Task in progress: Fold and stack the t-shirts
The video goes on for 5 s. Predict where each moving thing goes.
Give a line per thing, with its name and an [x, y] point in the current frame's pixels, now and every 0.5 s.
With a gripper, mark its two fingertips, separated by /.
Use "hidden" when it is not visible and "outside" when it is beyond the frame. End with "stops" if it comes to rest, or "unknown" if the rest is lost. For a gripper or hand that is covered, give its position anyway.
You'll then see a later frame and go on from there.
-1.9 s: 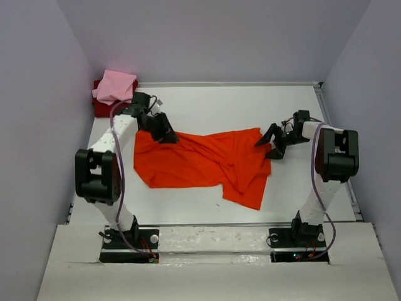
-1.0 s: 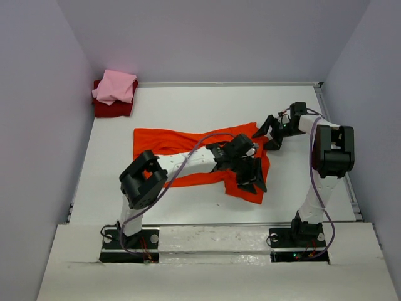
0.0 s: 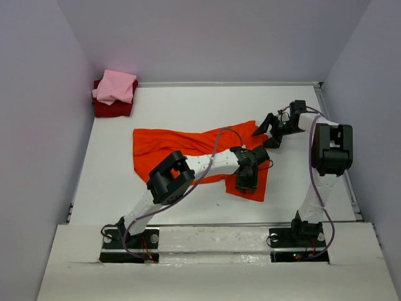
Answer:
orange t-shirt: [206, 159] [206, 161] [206, 162] [206, 163] [206, 164] [206, 164] [205, 164] [203, 167] stops
robot's left gripper: [245, 193]/[253, 193] [245, 196]/[250, 197] [245, 200]/[250, 201] [244, 202]/[249, 203] [243, 204]/[248, 205] [242, 204]/[247, 205] [242, 205]/[247, 206] [236, 209]/[241, 210] [230, 212]/[235, 213] [224, 208]/[229, 209] [224, 208]/[229, 209]
robot's right gripper: [252, 136]/[259, 146] [251, 133]/[258, 143] [249, 127]/[255, 137] [251, 142]/[251, 143] [252, 136]/[252, 136] [251, 133]/[251, 133] [249, 129]/[251, 132] [245, 126]/[251, 135] [245, 134]/[251, 143] [243, 137]/[249, 145] [242, 138]/[242, 138]

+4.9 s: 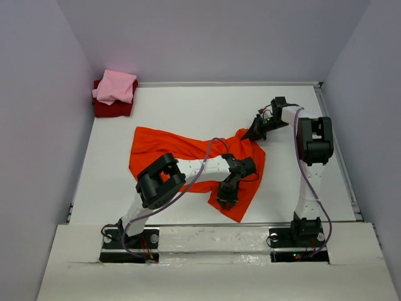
orange t-shirt: [200, 167] [200, 167] [201, 166] [203, 165] [206, 164] stops
robot's left gripper: [224, 208]/[229, 209] [224, 208]/[229, 209] [224, 209]/[229, 210] [224, 210]/[229, 211] [224, 210]/[229, 211] [224, 211]/[229, 211] [225, 210]/[230, 211] [225, 211]/[230, 212] [252, 188]/[258, 188] [209, 152]/[213, 150] [205, 143]/[210, 142]
robot's right gripper: [242, 140]/[242, 140] [242, 135]/[242, 135] [244, 126]/[244, 126] [251, 123]/[251, 123] [255, 121]/[255, 121] [257, 119]/[257, 119] [256, 106]/[261, 120] [265, 109]/[274, 123] [264, 123]/[274, 134] [264, 139]/[264, 139] [242, 151]/[242, 151]

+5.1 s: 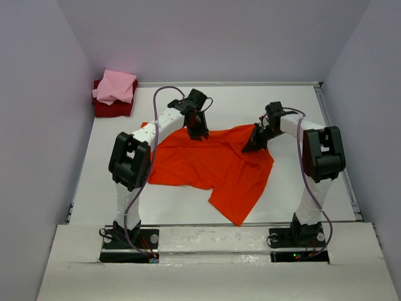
robot's left gripper: [203, 140]/[207, 139] [210, 135]/[214, 134] [218, 132]/[222, 131] [223, 140]/[223, 140] [221, 132]/[221, 132] [218, 124]/[218, 124] [223, 141]/[223, 141] [225, 136]/[225, 136] [221, 141]/[221, 141] [220, 140]/[220, 140] [219, 137]/[219, 137]
robot's right gripper: [242, 151]/[242, 151] [242, 147]/[242, 147] [248, 149]/[248, 149] [249, 152]/[249, 152] [249, 153]/[249, 153] [252, 162]/[252, 162] [252, 163]/[252, 163] [252, 163]/[252, 163] [252, 162]/[252, 162] [252, 162]/[252, 162] [241, 144]/[252, 152]

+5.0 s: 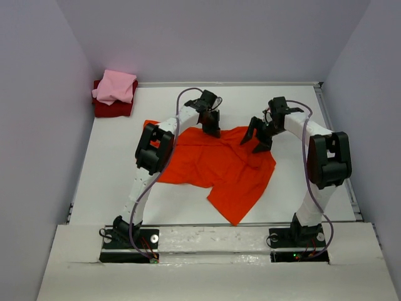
robot's left gripper: [219, 137]/[219, 137] [219, 137]/[219, 137] [217, 138]/[217, 138] [216, 138]/[216, 138] [216, 137]/[216, 137] [216, 137]/[216, 137] [213, 138]/[213, 138] [209, 140]/[209, 140] [205, 135]/[205, 135] stops
robot's right gripper: [241, 144]/[252, 152] [237, 140]/[246, 147] [239, 145]/[239, 145] [237, 157]/[237, 157] [229, 146]/[239, 153] [232, 144]/[244, 149] [231, 146]/[246, 141] [229, 147]/[240, 139] [231, 151]/[241, 144] [230, 157]/[238, 151] [231, 151]/[232, 150]

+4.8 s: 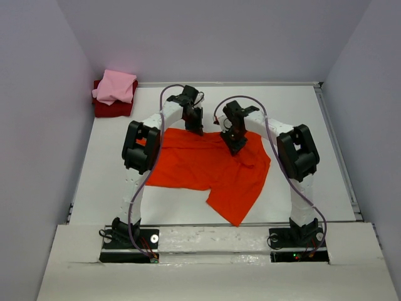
robot's left gripper: [203, 135]/[203, 135] [203, 134]/[203, 134] [203, 134]/[203, 134] [201, 136]/[201, 136] [195, 136]/[195, 136] [191, 134]/[191, 134] [189, 133]/[189, 133] [186, 136]/[191, 135] [186, 136]/[190, 135] stops
robot's right gripper: [233, 155]/[234, 154] [224, 152]/[225, 151] [209, 170]/[225, 166] [223, 140]/[236, 143] [240, 126]/[251, 135] [250, 124]/[259, 133] [251, 125]/[259, 133] [250, 122]/[256, 127] [248, 127]/[248, 127] [253, 127]/[253, 127] [261, 128]/[261, 128]

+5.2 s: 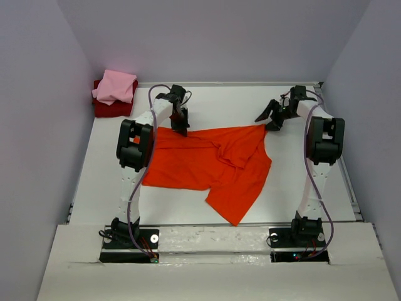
robot's left gripper: [186, 136]/[186, 136] [186, 134]/[186, 134] [186, 133]/[186, 133] [186, 134]/[186, 134] [180, 132]/[187, 130] [179, 134]/[187, 136] [182, 128]/[190, 130] [183, 122]/[198, 132] [192, 124]/[205, 137] [195, 130]/[205, 144] [197, 135]/[205, 146]
robot's right gripper: [257, 122]/[264, 130] [260, 115]/[272, 127] [246, 135]/[246, 135] [241, 146]/[241, 146] [242, 147]/[242, 147] [242, 147]/[242, 147] [242, 142]/[242, 142] stops

